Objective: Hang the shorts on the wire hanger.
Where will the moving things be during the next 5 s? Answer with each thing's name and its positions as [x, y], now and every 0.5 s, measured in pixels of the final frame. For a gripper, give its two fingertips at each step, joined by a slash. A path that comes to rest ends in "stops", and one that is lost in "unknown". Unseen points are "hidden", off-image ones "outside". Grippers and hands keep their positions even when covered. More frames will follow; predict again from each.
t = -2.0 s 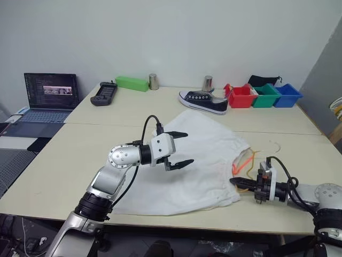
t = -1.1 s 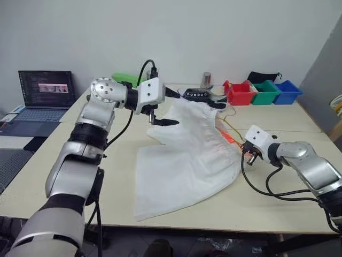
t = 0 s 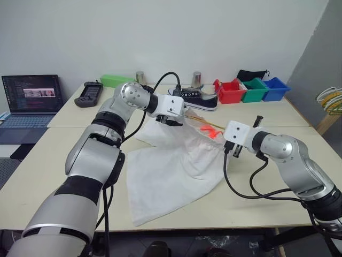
white shorts with orange drawstring: [173, 163] [173, 163] [173, 164] [171, 165] [165, 168] [163, 169] [163, 169] [163, 170] [165, 171] [178, 170] [179, 171]
yellow wire hanger: [197, 122] [196, 122] [196, 127] [191, 134] [180, 134] [177, 135] [176, 133] [177, 136] [175, 139] [180, 137] [183, 137]
left gripper: [186, 112]/[183, 125] [183, 115]/[181, 118] [181, 119]/[180, 123] [174, 125]/[172, 128] [164, 127]/[162, 130] [161, 126]/[160, 130] [161, 126]/[160, 129] [161, 125]/[159, 128] [160, 130]/[158, 133] [168, 129]/[166, 132] [172, 129]/[169, 132]
right gripper: [224, 136]/[226, 133] [223, 137]/[226, 133] [229, 142]/[238, 132] [233, 167]/[244, 153] [217, 168]/[229, 162] [204, 165]/[216, 159] [207, 158]/[215, 155] [210, 163]/[213, 161] [214, 164]/[216, 163] [200, 148]/[202, 147] [202, 148]/[204, 147]

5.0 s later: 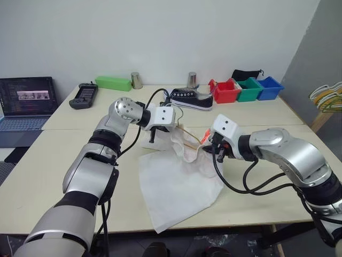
white shorts with orange drawstring: [179, 171] [180, 172] [181, 172] [181, 171] [181, 170] [180, 169] [183, 168] [188, 165] [191, 167] [191, 168] [188, 168]
right gripper: [202, 148]/[204, 147] [208, 160]/[214, 148] [209, 162]/[217, 149] [212, 160]/[219, 150] [217, 156]/[220, 152] [205, 142]/[207, 140] [184, 141]/[186, 138] [194, 144]/[198, 134] [201, 148]/[209, 132] [223, 160]/[230, 143] [216, 168]/[224, 150]

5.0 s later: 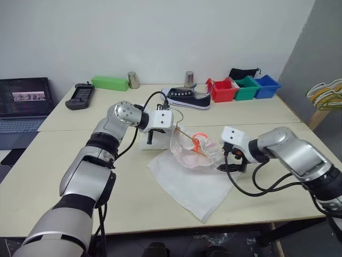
white shorts with orange drawstring: [188, 168] [187, 165] [187, 164] [187, 165] [189, 165] [192, 166] [194, 168] [203, 152] [242, 152] [284, 162] [319, 173]
yellow wire hanger: [181, 138] [184, 134] [184, 134] [182, 133] [185, 132] [191, 130] [197, 128] [226, 109] hidden hidden hidden
left gripper: [168, 130]/[166, 133] [170, 128]/[168, 131] [171, 129]/[169, 133] [172, 126]/[169, 132] [172, 119]/[169, 132] [168, 110]/[167, 129] [164, 102]/[165, 125] [189, 95]/[196, 118] [220, 96]/[227, 123] [250, 95]/[258, 124] [277, 92]/[286, 124]
right gripper: [216, 168]/[224, 150] [205, 159]/[211, 143] [201, 149]/[204, 143] [200, 147]/[203, 145] [203, 148]/[205, 145] [209, 150]/[212, 147] [216, 152]/[218, 149] [227, 143]/[229, 141] outside outside outside

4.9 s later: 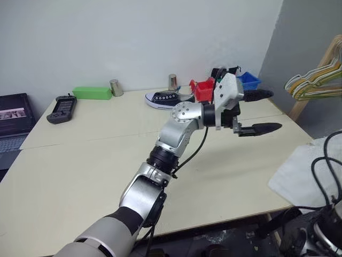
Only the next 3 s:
white shorts with orange drawstring: [318, 170] [327, 176] [324, 175] [323, 174] [324, 175] [324, 176] [334, 181]
left gripper: [274, 94]/[282, 125] [274, 90]/[284, 122] [267, 93]/[275, 123] [265, 96]/[274, 126] [262, 96]/[271, 126] [255, 96]/[263, 125] [172, 105]/[191, 115]

